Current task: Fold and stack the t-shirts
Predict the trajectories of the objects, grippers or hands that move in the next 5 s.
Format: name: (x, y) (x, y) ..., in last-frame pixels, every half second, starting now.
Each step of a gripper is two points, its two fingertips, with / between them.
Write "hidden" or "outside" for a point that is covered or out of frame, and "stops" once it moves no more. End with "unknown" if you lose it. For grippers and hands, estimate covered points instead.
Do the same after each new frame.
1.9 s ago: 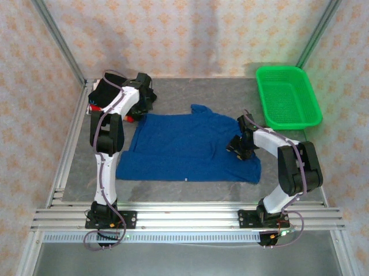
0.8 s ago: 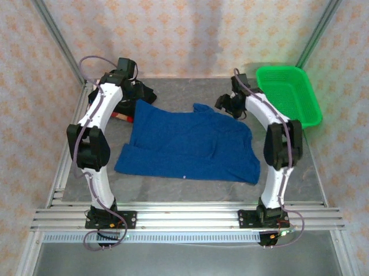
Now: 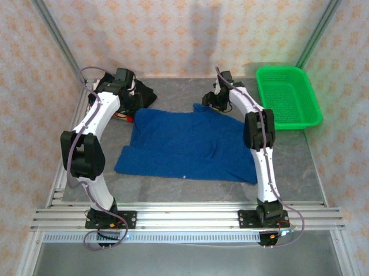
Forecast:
robot's left gripper: (136, 107)/(136, 107) (134, 111)/(134, 111) (131, 115)/(131, 115) (132, 125)/(132, 125) (132, 127)/(132, 127) (132, 127)/(132, 127) (132, 127)/(132, 127) (132, 116)/(132, 116) (133, 98)/(133, 98) (135, 98)/(135, 98) (135, 95)/(135, 95)
robot's right gripper: (203, 105)/(213, 108) (213, 107)/(213, 107) (217, 104)/(218, 104) (201, 131)/(209, 132) (217, 91)/(226, 94) (216, 107)/(223, 109) (215, 107)/(222, 109) (221, 108)/(221, 108) (235, 87)/(235, 87) (237, 73)/(237, 73) (238, 85)/(238, 85)

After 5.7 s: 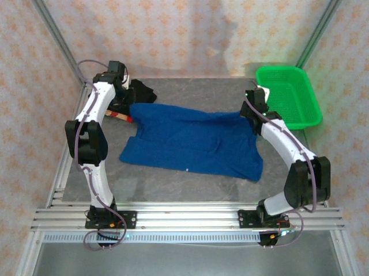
blue t-shirt: (193, 142) (192, 144) (191, 145) (191, 147) (194, 149) (200, 150) (207, 150) (210, 150) stops
robot's left gripper: (130, 102)/(130, 102) (126, 109)/(126, 109) (124, 105)/(124, 105) (127, 99)/(127, 99) (131, 125)/(131, 125) (144, 135)/(144, 135) (149, 108)/(149, 108) (150, 98)/(150, 98) (140, 96)/(151, 98) (160, 125)/(165, 125) (162, 140)/(165, 140)
robot's right gripper: (253, 107)/(253, 107) (258, 126)/(258, 126) (260, 135)/(260, 135) (256, 142)/(256, 142) (252, 155)/(252, 155) (265, 154)/(265, 154) (269, 138)/(269, 138) (269, 107)/(269, 107) (263, 106)/(263, 107) (260, 107)/(260, 108) (245, 102)/(258, 110)

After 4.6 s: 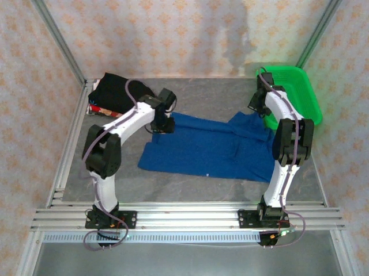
robot's left gripper: (165, 131)/(169, 131) (161, 139)/(164, 140) (155, 139)/(158, 140) (142, 141)/(144, 142) (124, 134)/(130, 134) (140, 144)/(145, 143) (140, 145)/(143, 143) (135, 149)/(138, 147) (138, 146)/(140, 145) (137, 144)/(137, 144) (129, 144)/(129, 144)
robot's right gripper: (259, 110)/(259, 110) (241, 102)/(254, 111) (206, 145)/(212, 149) (209, 147)/(213, 150) (211, 145)/(215, 148) stops

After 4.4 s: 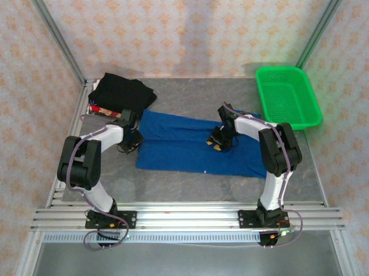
blue t-shirt: (208, 145) (208, 145) (208, 145) (209, 145) (208, 146) (203, 150) (198, 155) stops
robot's left gripper: (137, 146)/(137, 146) (130, 144)/(130, 144) (120, 140)/(126, 138) (139, 149)/(144, 146) (146, 163)/(150, 161) (131, 180)/(137, 176) (123, 137)/(135, 129) (121, 129)/(131, 123) (124, 131)/(133, 126) (128, 125)/(137, 121) (134, 122)/(136, 121)
robot's right gripper: (210, 144)/(216, 148) (211, 145)/(216, 148) (211, 145)/(216, 148) (210, 142)/(219, 148) (230, 134)/(242, 143) (244, 156)/(255, 165) (244, 109)/(256, 117) (243, 117)/(252, 121) (247, 118)/(247, 118) stops

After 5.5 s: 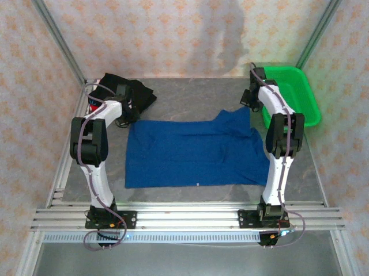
blue t-shirt: (198, 151) (198, 149) (198, 147) (197, 152) (196, 158) (196, 160) (197, 161) stops
folded black t-shirt: (122, 95) (122, 95) (122, 97) (122, 101) (122, 106) (122, 110) (123, 114) (123, 118) stops
robot's left gripper: (133, 120)/(133, 120) (132, 118)/(132, 118) (130, 117)/(130, 117) (128, 121)/(128, 121) (124, 131)/(124, 131) (123, 144)/(123, 144) (117, 149)/(125, 147) (112, 131)/(128, 127) (137, 118)/(152, 114) (146, 128)/(160, 125) (134, 123)/(148, 119)
robot's right gripper: (249, 105)/(249, 105) (249, 96)/(249, 96) (247, 88)/(247, 88) (251, 104)/(251, 104) (255, 126)/(255, 126) (256, 142)/(256, 142) (256, 152)/(257, 153) (247, 145)/(259, 153) (231, 137)/(241, 142) (222, 141)/(229, 144) (224, 144)/(224, 145)

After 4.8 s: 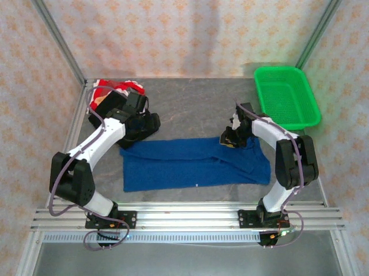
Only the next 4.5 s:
robot's left gripper: (142, 126)/(156, 122) (124, 123)/(138, 117) (124, 126)/(138, 121) (131, 129)/(144, 125) (147, 133)/(161, 130) (150, 136)/(163, 133) (158, 140)/(171, 138) (159, 146)/(171, 143) stops
robot's right gripper: (222, 143)/(226, 145) (223, 143)/(223, 143) (214, 161)/(214, 161) (217, 156)/(224, 159) (240, 162)/(245, 165) (249, 169)/(254, 173) (235, 154)/(240, 158) (244, 173)/(247, 176) (245, 171)/(249, 174) (224, 160)/(226, 162)

